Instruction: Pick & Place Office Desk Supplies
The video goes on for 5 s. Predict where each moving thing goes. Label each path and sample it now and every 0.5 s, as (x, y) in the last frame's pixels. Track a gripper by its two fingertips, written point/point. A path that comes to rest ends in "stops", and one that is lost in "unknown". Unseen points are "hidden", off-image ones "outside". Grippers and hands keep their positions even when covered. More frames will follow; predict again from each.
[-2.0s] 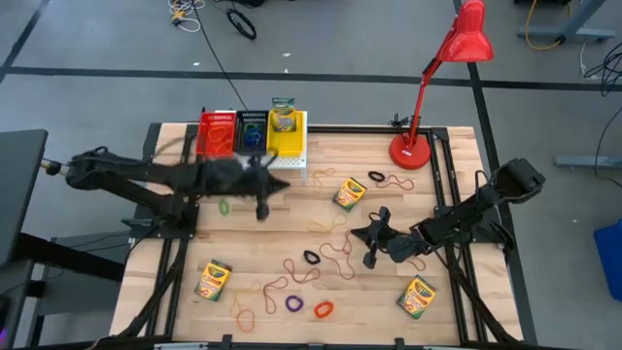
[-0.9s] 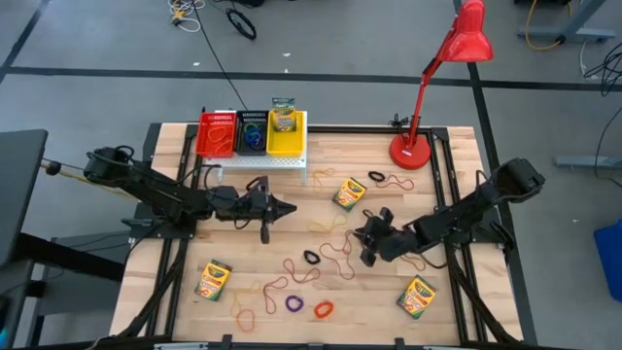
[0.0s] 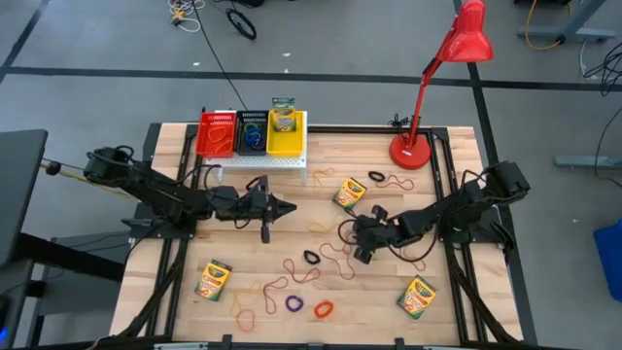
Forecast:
red rubber band: (351, 241) (351, 241) (345, 235) (336, 227) (331, 223) (327, 224) (313, 216) (273, 185) (224, 148) (215, 136) (216, 136)
robot's left gripper: (296, 206)/(297, 208) (296, 206)/(297, 208) (296, 206)/(297, 208) (296, 205)/(297, 206) (310, 215)/(310, 220) (329, 218)/(331, 229) (317, 211)/(317, 212) (271, 173)/(272, 173) (223, 130)/(223, 130) (213, 124)/(215, 125) (213, 126)/(220, 130)
robot's right gripper: (353, 236)/(356, 229) (355, 234)/(355, 232) (349, 231)/(350, 231) (339, 217)/(339, 217) (335, 215)/(335, 215) (330, 221)/(330, 221) (329, 224)/(332, 219) (330, 226)/(331, 224) stops

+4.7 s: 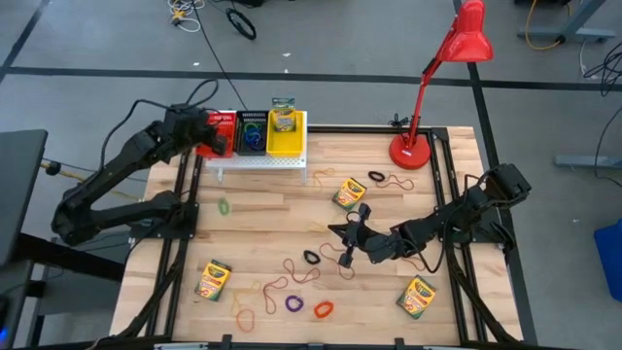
red rubber band: (396, 183) (396, 183) (396, 183) (396, 183) (396, 183) (396, 183) (396, 183) (396, 183) (386, 189) (371, 204) (356, 227)
robot's left gripper: (214, 126)/(219, 129) (219, 130)/(224, 135) (262, 175)/(262, 175) (275, 204)/(275, 205) (290, 211)/(290, 212) (299, 218)/(299, 219) (299, 219)/(299, 220) (299, 219)/(299, 220) (299, 227)/(298, 227) (305, 218)/(305, 224) (337, 223)/(338, 235)
robot's right gripper: (328, 227)/(329, 226) (327, 228)/(327, 227) (326, 227)/(326, 227) (338, 223)/(338, 223) (376, 223)/(379, 217) (387, 197)/(392, 190) (394, 176)/(399, 169) (393, 179)/(399, 174) (393, 181)/(394, 181) (366, 200)/(366, 200) (349, 228)/(349, 228)

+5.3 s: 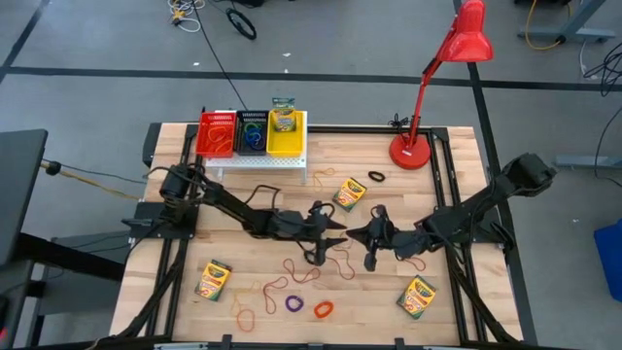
red rubber band: (345, 242) (337, 233) (278, 185) (217, 148) (211, 135) (213, 135) (213, 138) stops
robot's left gripper: (346, 227)/(347, 239) (338, 225)/(338, 225) (278, 180)/(278, 180) (218, 119)/(218, 119) (212, 112)/(212, 112) (212, 125)/(218, 129) (194, 123)/(204, 129) (213, 127)/(220, 135) (283, 212)/(283, 212) (311, 265)/(311, 267) (317, 260)/(315, 268)
robot's right gripper: (346, 232)/(346, 232) (350, 235)/(352, 231) (355, 234)/(357, 228) (355, 229)/(355, 228) (355, 229)/(355, 228) (355, 230)/(355, 229) (355, 230)/(355, 230) (355, 231)/(355, 231) (357, 226)/(357, 226) stops

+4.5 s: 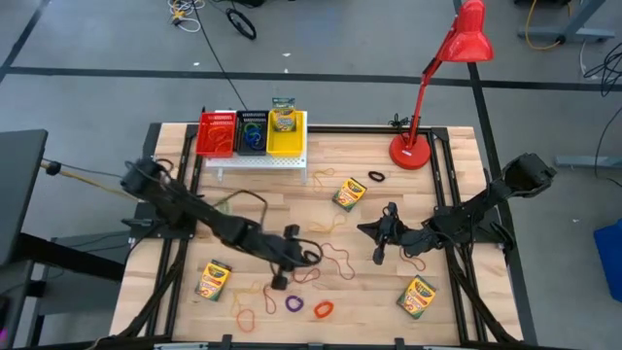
black hair tie: (311, 257) hidden hidden hidden hidden hidden hidden hidden (253, 133) stops
robot's left gripper: (310, 264)/(310, 266) (317, 260)/(315, 268) (312, 257)/(309, 264) (307, 246)/(307, 248) (281, 183)/(282, 184) (258, 131)/(258, 132) (253, 125)/(255, 129) (267, 148)/(269, 154) (301, 220)/(300, 222) stops
robot's right gripper: (357, 226)/(357, 226) (357, 227)/(357, 226) (358, 227)/(358, 227) (358, 227)/(358, 227) (358, 227)/(358, 227) (358, 227)/(358, 227) (358, 227)/(358, 227) (358, 227)/(358, 227) (357, 227)/(358, 226) (356, 210)/(356, 210) (358, 187)/(363, 183)

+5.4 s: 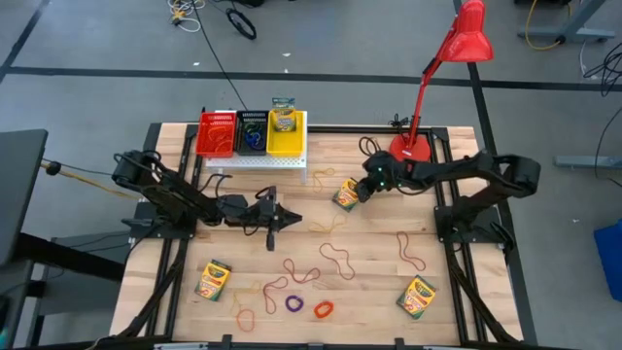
yellow crayon box: (349, 193) (347, 195) (349, 193) (353, 189) (356, 185) (359, 180) (360, 178) (359, 179) (357, 180) (356, 177) (356, 174)
robot's right gripper: (355, 186)/(359, 183) (355, 186)/(356, 185) (354, 183)/(355, 183) (358, 184)/(358, 184) (354, 202)/(354, 201) (361, 171)/(363, 168) (358, 168)/(362, 160) (361, 173)/(364, 167) (361, 169)/(361, 169) (354, 178)/(354, 178) (353, 178)/(354, 177)

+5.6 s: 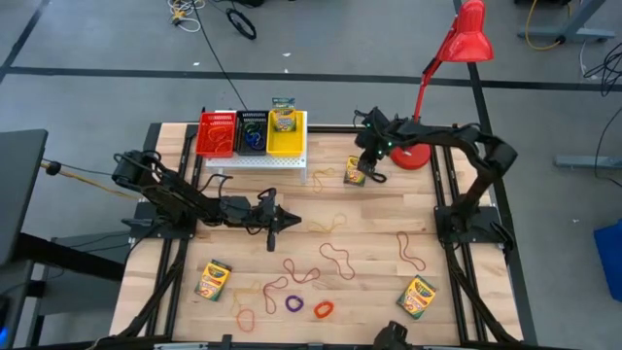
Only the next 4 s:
yellow crayon box: (356, 170) (356, 172) (358, 178) (357, 184) (344, 190) (329, 197) (324, 203) (321, 208) (311, 208)
robot's left gripper: (301, 219)/(301, 220) (301, 219)/(301, 220) (301, 220)/(301, 221) (301, 219)/(301, 221) (301, 220)/(301, 221) (301, 218)/(302, 223) (309, 200)/(317, 218) (312, 206)/(316, 219) (309, 212)/(311, 219)
robot's right gripper: (359, 163)/(363, 156) (357, 160)/(361, 153) (363, 170)/(364, 169) (360, 173)/(360, 173) (350, 180)/(350, 180) (331, 195)/(331, 195) (328, 200)/(328, 200) (326, 206)/(326, 206) (322, 207)/(326, 200)

